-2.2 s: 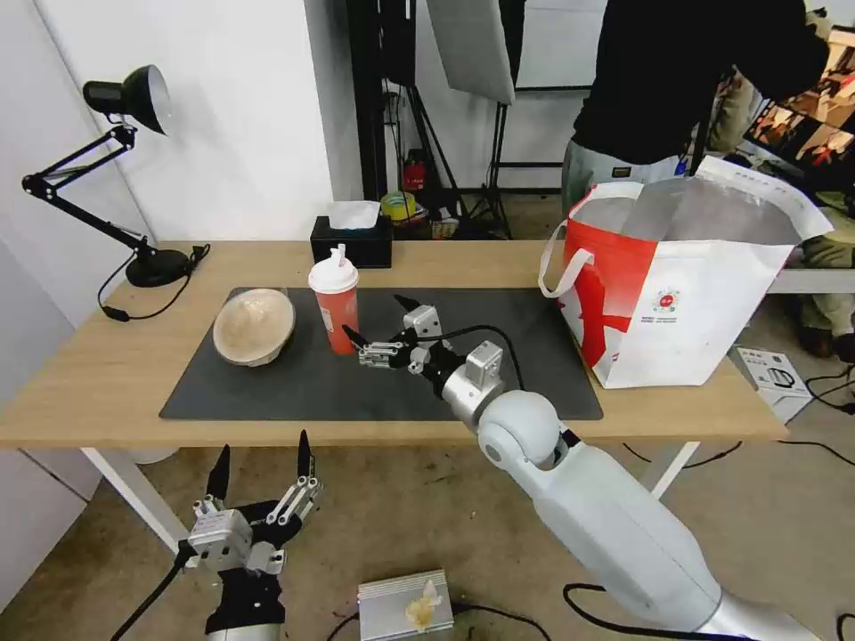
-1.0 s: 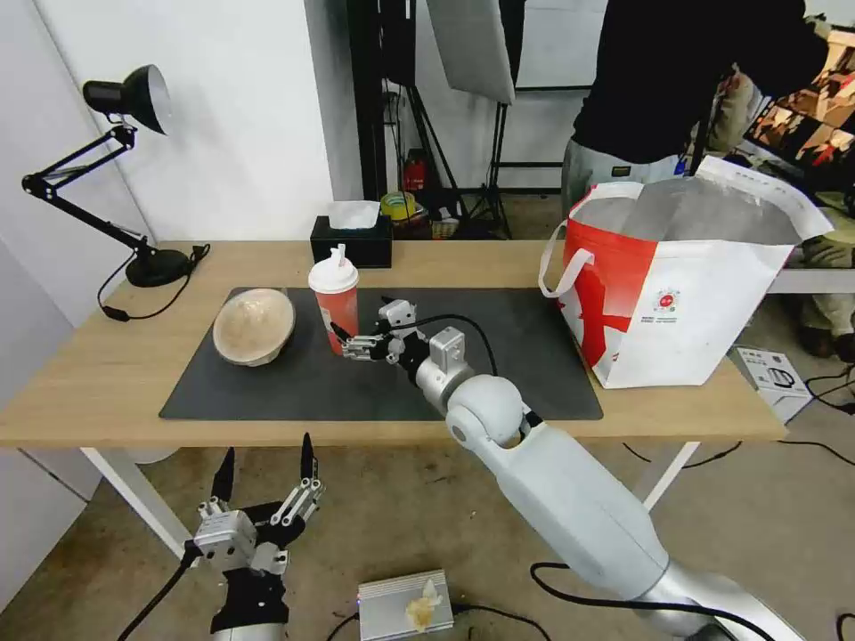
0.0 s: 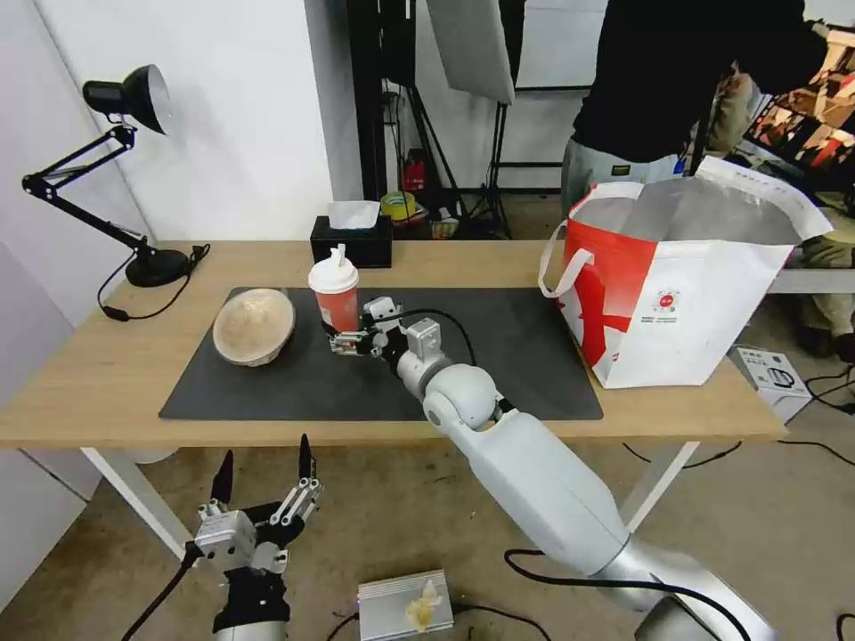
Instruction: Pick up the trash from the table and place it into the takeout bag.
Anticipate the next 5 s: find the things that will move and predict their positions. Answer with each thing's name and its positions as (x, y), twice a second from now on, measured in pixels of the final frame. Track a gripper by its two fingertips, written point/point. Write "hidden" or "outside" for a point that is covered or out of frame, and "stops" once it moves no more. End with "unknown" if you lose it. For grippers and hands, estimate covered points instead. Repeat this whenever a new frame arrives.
red cup with white lid: (338, 303) (338, 303) (338, 303) (338, 303) (338, 303) (349, 298) (360, 293) (375, 286) (397, 278) (430, 258) (473, 223)
robot's left gripper: (229, 458)/(306, 439) (229, 458)/(305, 439) (232, 458)/(308, 439) (229, 456)/(305, 437) (228, 456)/(304, 437) (226, 455)/(303, 436) (233, 454)/(310, 438) (237, 455)/(313, 442) (244, 454)/(320, 445) stops
robot's right gripper: (371, 300)/(323, 322) (369, 297)/(321, 318) (365, 302)/(319, 322) (359, 303)/(313, 322) (360, 301)/(319, 317) (349, 305)/(333, 312) (354, 302)/(353, 302) (368, 291)/(368, 291) (393, 286)/(392, 287) (420, 267)/(420, 267) (464, 232)/(464, 232)

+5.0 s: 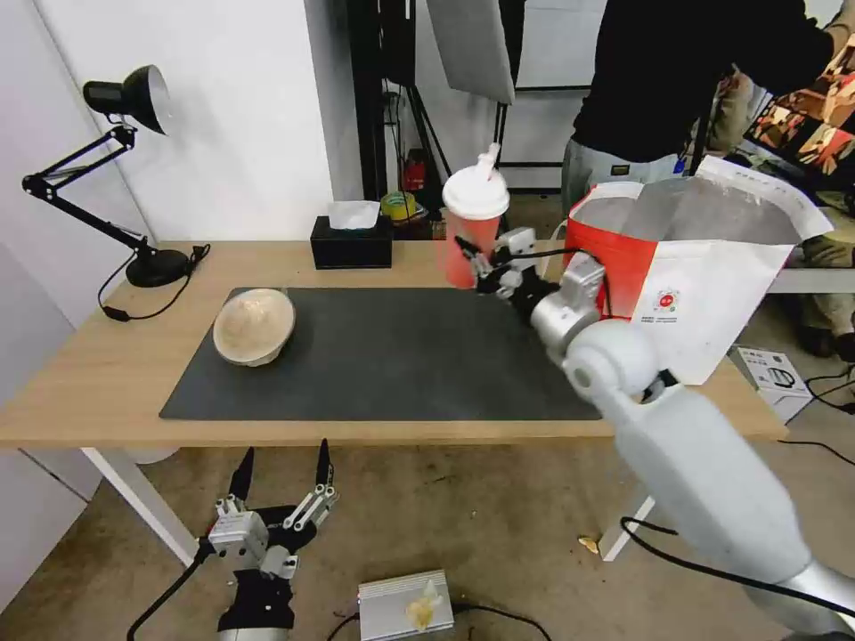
red cup with white lid: (473, 223) (517, 175) (558, 155) (599, 135) (634, 129) (664, 146) (663, 175) (657, 194) hidden hidden hidden
robot's right gripper: (464, 232)/(464, 232) (503, 191)/(502, 192) (541, 173)/(541, 174) (582, 153)/(581, 153) (620, 144)/(620, 144) (652, 166)/(652, 166) (655, 198)/(655, 198) (647, 221)/(647, 221) (649, 225)/(649, 225) (659, 220)/(640, 226) (667, 217)/(617, 232)

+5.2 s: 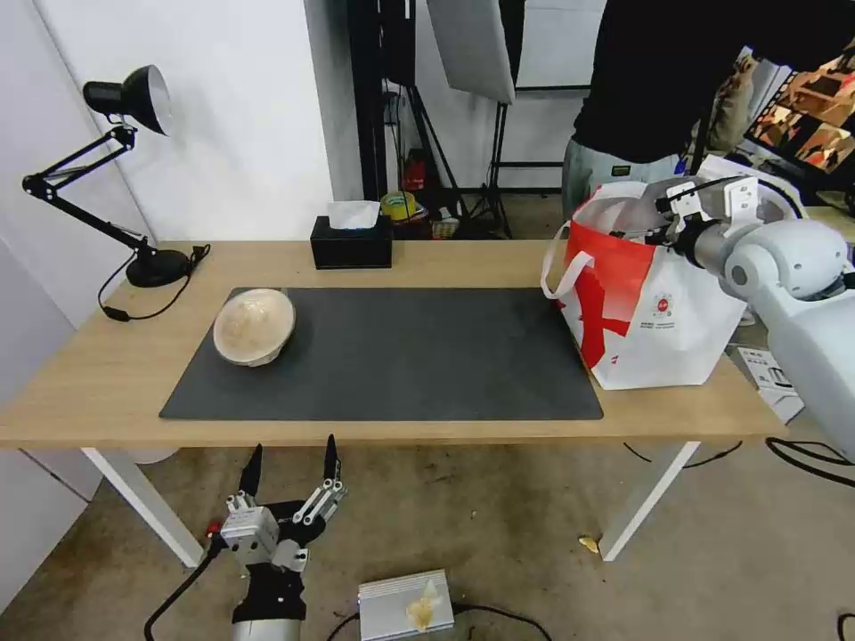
robot's right gripper: (668, 215)/(613, 233) (669, 209)/(612, 227) (696, 144)/(628, 162) (689, 107)/(613, 119) (637, 169)/(569, 173) (599, 228)/(530, 238) (590, 290)/(521, 298) (607, 334)/(534, 342) (620, 363)/(547, 366) (625, 399)/(550, 402) (628, 407)/(552, 410)

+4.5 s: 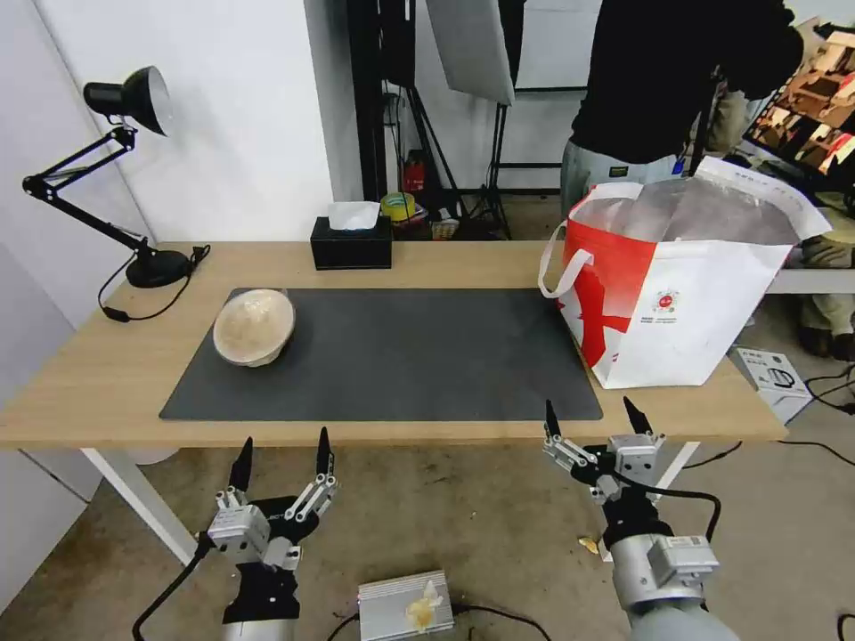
robot's left gripper: (249, 445)/(325, 433) (249, 445)/(326, 433) (248, 444)/(325, 432) (247, 444)/(324, 431) (224, 436)/(300, 416) (191, 433)/(247, 393) (201, 446)/(227, 393) (204, 406)/(217, 350) (214, 380)/(226, 326) (235, 372)/(245, 319) (240, 375)/(251, 324)
robot's right gripper: (625, 399)/(550, 402) (628, 407)/(552, 410) (623, 415)/(546, 419) stops

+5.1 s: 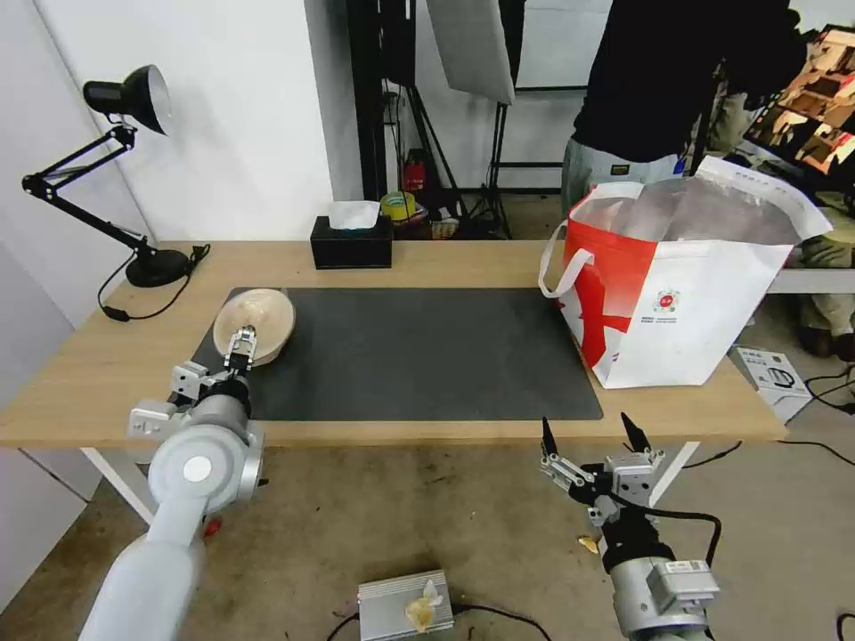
beige paper bowl: (254, 327) (254, 327) (254, 327) (254, 327) (258, 323) (270, 318) (277, 306) (299, 278) (342, 236) (397, 197) (452, 159)
robot's left gripper: (241, 376)/(252, 325) (246, 371)/(260, 321) (252, 365)/(267, 316) (255, 362)/(270, 314) (261, 352)/(268, 329) (263, 346)/(263, 346) (265, 334)/(265, 334) (286, 313)/(286, 313) (320, 259)/(320, 259) (374, 219)/(374, 219) (439, 186)/(439, 186)

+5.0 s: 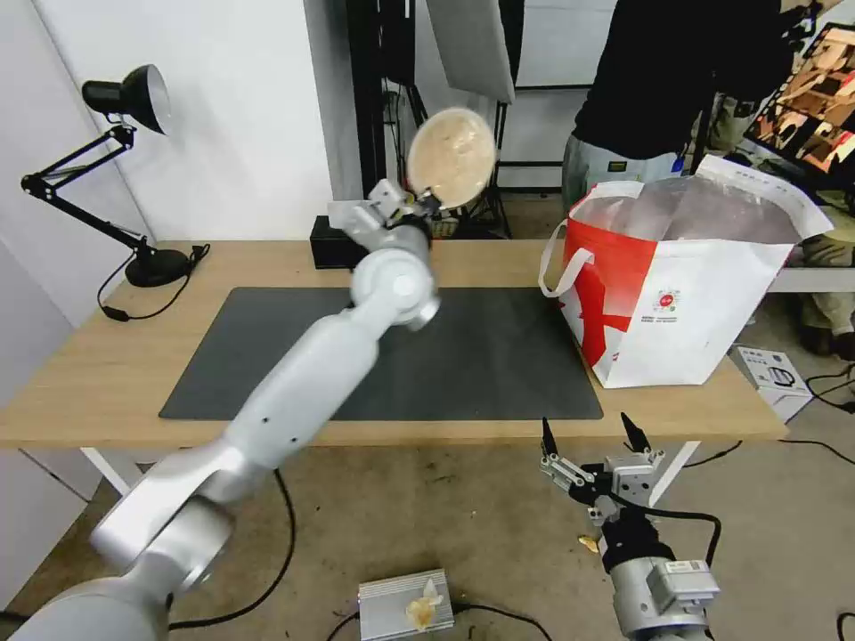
beige paper bowl: (452, 159) (501, 144) (542, 136) (586, 133) (613, 146) (611, 179) (616, 206) (640, 200) hidden hidden hidden
robot's left gripper: (439, 186)/(439, 186) (484, 172)/(484, 172) (520, 162)/(520, 162) (553, 157)/(553, 157) (583, 169)/(584, 169) (573, 201)/(574, 201) (580, 211)/(580, 211) (601, 201)/(612, 203) (604, 181)/(650, 187) (550, 122)/(620, 121) (475, 120)/(544, 128)

